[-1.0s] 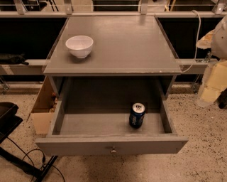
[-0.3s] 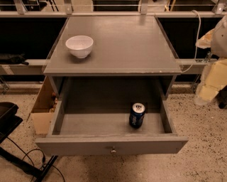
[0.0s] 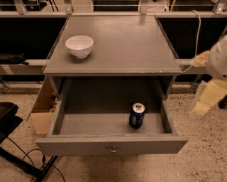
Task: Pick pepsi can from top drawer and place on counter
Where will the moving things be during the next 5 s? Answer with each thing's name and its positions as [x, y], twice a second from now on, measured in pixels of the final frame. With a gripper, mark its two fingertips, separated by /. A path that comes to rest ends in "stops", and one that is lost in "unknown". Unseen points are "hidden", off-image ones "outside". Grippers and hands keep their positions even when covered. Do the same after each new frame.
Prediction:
robot gripper: [192, 116]/[191, 63] [178, 132]/[179, 85] [162, 131]/[167, 88] [148, 128]/[155, 87] [134, 125]/[144, 86] [139, 124]/[148, 86] [141, 125]/[149, 88] [141, 125]/[148, 89] [138, 128]/[144, 93] [132, 123]/[136, 101] [131, 119]/[135, 103]

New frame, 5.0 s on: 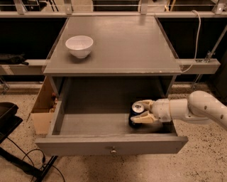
blue Pepsi can: [137, 115] [138, 92] [140, 69] [141, 46] [140, 22] [146, 18] [148, 28] [147, 36] [147, 39] stops
robot gripper: [131, 119]/[135, 103] [132, 95]/[137, 78] [133, 71]/[139, 53] [133, 46]/[140, 28] [132, 21]/[139, 5] [137, 16]/[144, 4] [140, 26]/[145, 16] [140, 34]/[146, 25] [140, 37]/[146, 28] [139, 38]/[145, 28] [138, 42]/[144, 27]

